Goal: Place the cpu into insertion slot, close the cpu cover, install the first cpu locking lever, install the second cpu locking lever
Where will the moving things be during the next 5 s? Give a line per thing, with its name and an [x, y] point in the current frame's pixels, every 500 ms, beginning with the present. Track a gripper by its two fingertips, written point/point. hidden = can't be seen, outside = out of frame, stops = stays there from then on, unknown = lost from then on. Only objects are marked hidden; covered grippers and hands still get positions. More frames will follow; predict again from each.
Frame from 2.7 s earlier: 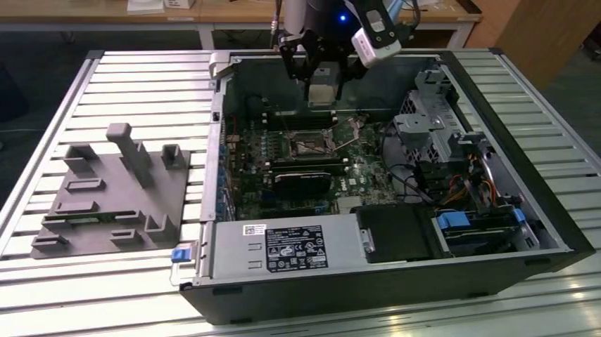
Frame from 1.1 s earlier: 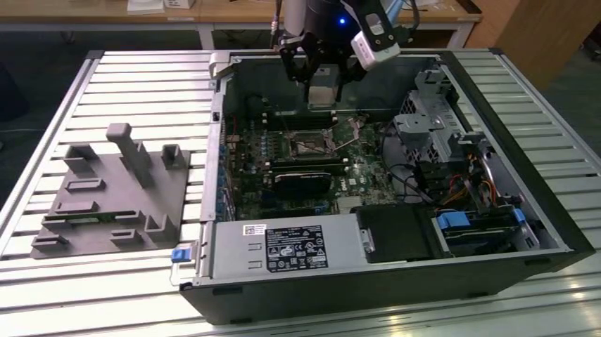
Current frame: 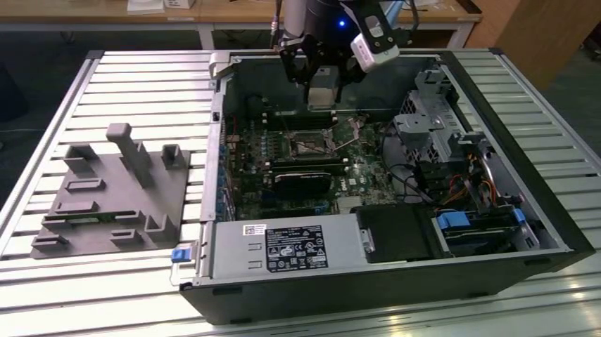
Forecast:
silver CPU chip: [321, 97] [321, 100] [320, 103] [320, 108] [320, 112] [318, 115] [318, 116] [317, 118] [316, 120] [316, 123] [316, 125]
gripper: [333, 109]/[307, 109] [332, 110]/[307, 111] [332, 113]/[307, 114] [331, 117]/[306, 118] [330, 121]/[306, 121] [330, 123]/[305, 124] [329, 125]/[305, 126] [328, 126]/[305, 126] [327, 127]/[304, 128] [327, 130]/[304, 130] [326, 132]/[304, 133]

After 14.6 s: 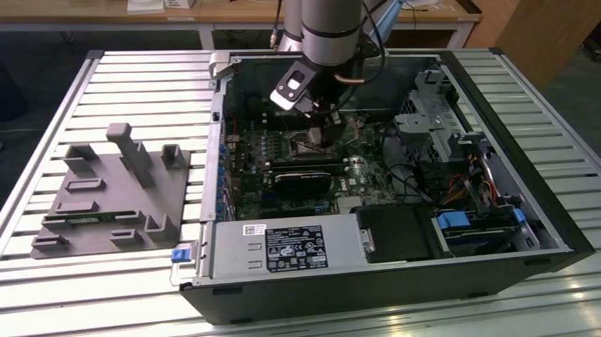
gripper: [325, 152]/[319, 135] [324, 153]/[320, 135] [324, 153]/[321, 136] [323, 152]/[320, 135] [320, 152]/[317, 134] [318, 152]/[315, 135] [316, 153]/[313, 136] [314, 154]/[312, 137] stops

